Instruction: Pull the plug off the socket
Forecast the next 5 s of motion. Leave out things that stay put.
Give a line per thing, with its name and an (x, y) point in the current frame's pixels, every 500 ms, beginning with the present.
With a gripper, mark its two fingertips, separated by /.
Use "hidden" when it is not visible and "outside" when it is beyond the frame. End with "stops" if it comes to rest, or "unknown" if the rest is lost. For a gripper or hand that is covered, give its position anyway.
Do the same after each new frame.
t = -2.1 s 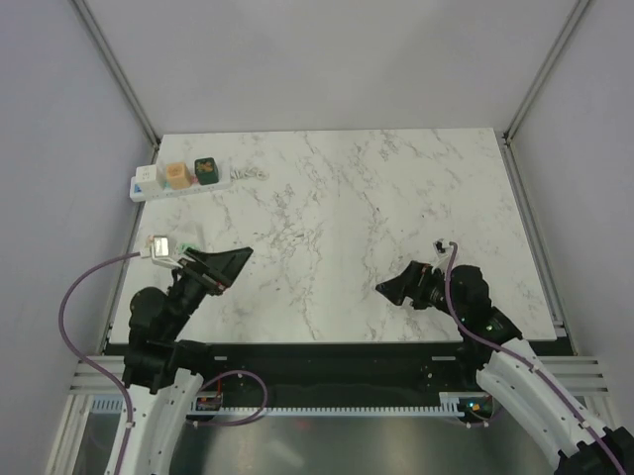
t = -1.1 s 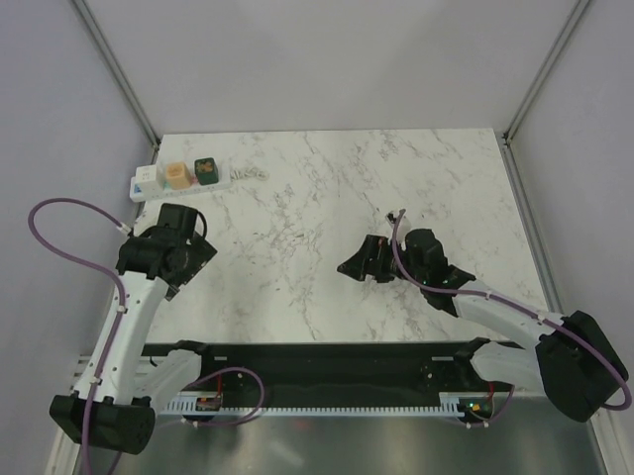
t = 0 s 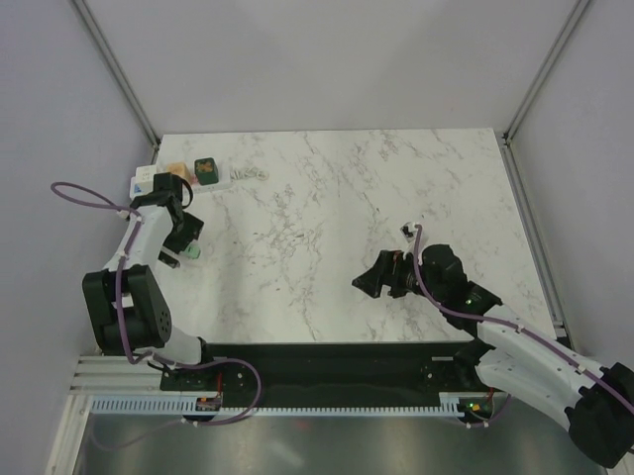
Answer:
light green plug: (191, 251) (191, 251) (205, 258) (233, 272) (265, 288) (292, 301) (291, 302) (292, 301) (293, 300) (297, 295) (292, 293)
white triangular socket: (182, 242) (182, 242) (197, 248) (230, 259) (268, 271) (300, 281) (301, 281) (302, 281) (304, 281) (308, 280) (311, 279)
robot's left gripper: (176, 265)/(194, 239) (181, 261)/(192, 244) (187, 259)/(191, 253) (257, 277)/(265, 274) (284, 300)/(297, 297) (280, 311)/(297, 307) (285, 302)/(297, 299) (289, 302)/(298, 301) (288, 299)/(298, 298) (284, 297)/(293, 294) (293, 287)/(302, 285)
robot's right gripper: (353, 282)/(375, 279) (353, 286)/(376, 283) (349, 286)/(373, 283) (335, 280)/(357, 278) (322, 292)/(339, 294) (314, 297)/(329, 300) (313, 295)/(325, 299) (310, 293)/(321, 297) (311, 287)/(316, 289) stops

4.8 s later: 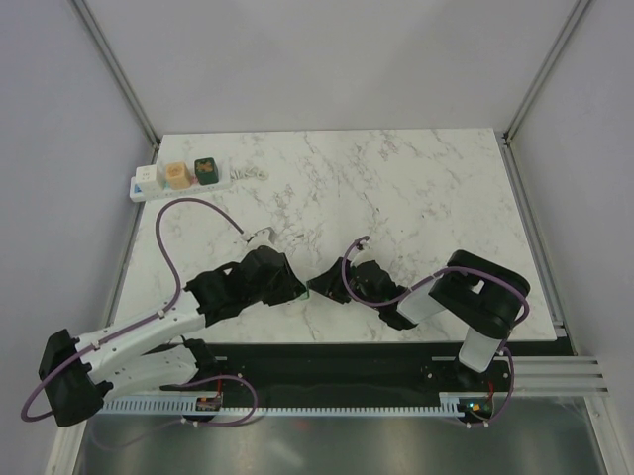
light green plug: (299, 292) (277, 296) (267, 302) (277, 310) (288, 318) stops
robot's left gripper: (295, 290)/(304, 287) (270, 295)/(280, 293) (262, 299)/(272, 299) (255, 285)/(291, 285) (278, 269)/(313, 267) (281, 263)/(310, 256) (286, 269)/(310, 264) stops
robot's right gripper: (309, 284)/(315, 287) (321, 279)/(328, 281) (330, 275)/(337, 278) stops

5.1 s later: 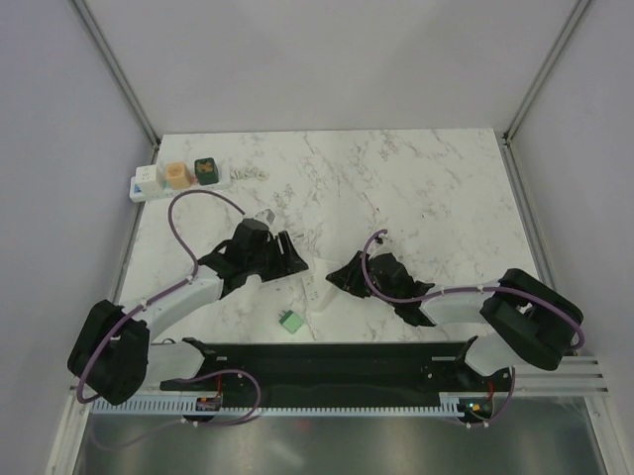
white cube plug with orange print: hidden hidden (307, 259) (307, 259) (308, 259) (310, 259) (308, 259) hidden hidden hidden (270, 284)
white triangular socket: (318, 280) (316, 277) (328, 276) (328, 276) (329, 278) (331, 279) (332, 278) (336, 277) (343, 274) (347, 270) (348, 270)
robot's left gripper: (289, 271)/(307, 266) (287, 270)/(305, 267) (295, 270)/(295, 270) (289, 272)/(318, 265) (301, 262)/(317, 258) (304, 266)/(321, 260) (301, 268)/(319, 260) (302, 270)/(319, 262) (284, 276)/(304, 271) (259, 284)/(281, 283) (259, 286)/(285, 289)
robot's right gripper: (331, 277)/(338, 279) (331, 276)/(339, 278) (343, 271)/(350, 275) (342, 271)/(350, 274) (342, 273)/(349, 275) (337, 278)/(351, 281) (336, 273)/(344, 273) (340, 274)/(349, 275) (350, 268)/(358, 270) stops

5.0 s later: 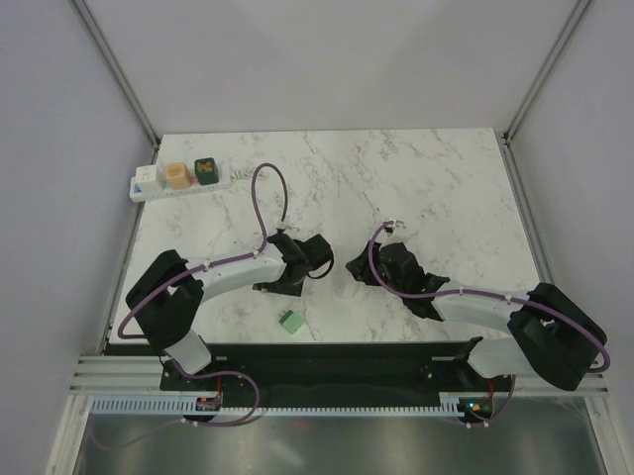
white cube plug with orange print: (270, 284) hidden (302, 275) stops
white triangular socket: (348, 270) (348, 260) (348, 241) (348, 214) (349, 206) stops
long white power strip: (180, 184) (180, 184) (180, 184) (180, 184) (180, 184) (180, 184) (180, 184) (180, 184) (180, 184) (183, 199) (196, 229)
dark green cube plug: (206, 171) (206, 171) (206, 171) (206, 171) (206, 171) (206, 171) (206, 171) (206, 171) (206, 171) (203, 192) hidden
orange cube plug: (177, 175) (177, 175) (177, 175) (177, 175) (177, 175) (177, 175) (177, 175) (177, 175) (177, 175) (177, 189) (189, 217)
plain white cube plug: (149, 178) (149, 178) (149, 178) (149, 178) (149, 178) (149, 178) (149, 178) (149, 178) (149, 178) (153, 180) (171, 200)
robot's left gripper: (259, 286)/(283, 289) (274, 277)/(310, 279) (257, 292)/(292, 291) (261, 307)/(293, 302) (264, 240)/(293, 224) (263, 178)/(285, 162) (243, 168)/(265, 154) (234, 180)/(252, 169) (245, 178)/(245, 178) (240, 224)/(240, 224) (222, 292)/(248, 275)
robot's right gripper: (349, 265)/(358, 266) (351, 256)/(360, 257) (349, 246)/(357, 247) (350, 204)/(358, 207) (347, 209)/(371, 215) (358, 245)/(389, 250) (374, 262)/(407, 263) (378, 265)/(411, 265) (380, 268)/(413, 267) (379, 268)/(411, 267) (369, 269)/(401, 268)

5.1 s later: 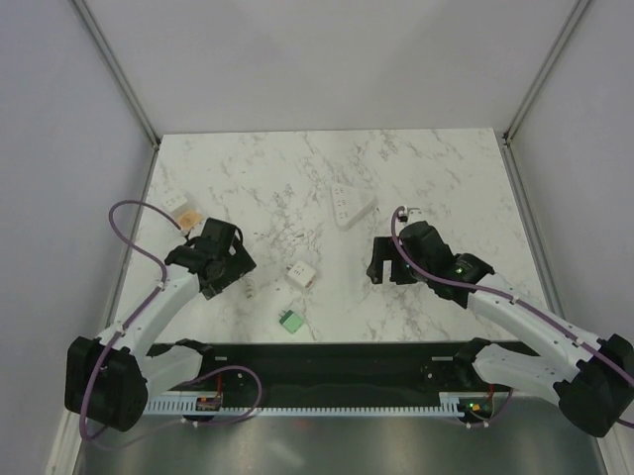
long white power strip: (199, 236) (200, 237) (200, 236) (206, 235) (230, 234) (240, 237) stops
dark green cube plug: hidden (209, 246) (209, 246) (214, 246) (235, 253) (241, 257) (242, 258) (241, 259) (240, 260) (238, 257) (237, 245)
plain white cube plug: (175, 204) hidden hidden hidden hidden hidden hidden (230, 204) stops
robot's left gripper: (221, 288)/(248, 268) (204, 246)/(231, 227) (197, 253)/(223, 237) (201, 249)/(222, 240) (224, 255)/(246, 249) (229, 259)/(252, 254) (230, 257)/(252, 253) (230, 258)/(252, 254) (228, 259)/(250, 256) (227, 260)/(249, 255) (230, 242)/(251, 237)
robot's right gripper: (368, 271)/(400, 270) (368, 271)/(399, 268) (368, 272)/(399, 269) (362, 274)/(392, 270) (317, 269)/(339, 265) (271, 239)/(290, 240) (261, 249)/(279, 250) (257, 256)/(273, 258) (260, 256)/(262, 256) stops

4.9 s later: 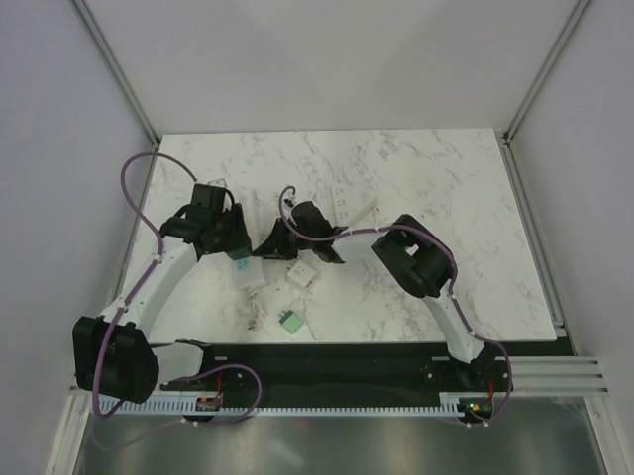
dark green cube plug: (238, 246) (218, 250) (187, 265) (179, 273) (179, 265) stops
robot's left gripper: (226, 246)/(248, 241) (200, 246)/(223, 240) (169, 267)/(190, 261) (166, 274)/(188, 267) (161, 277)/(192, 266) (169, 260)/(200, 243) (197, 251)/(228, 238) (213, 242)/(242, 230) (224, 243)/(249, 232) stops

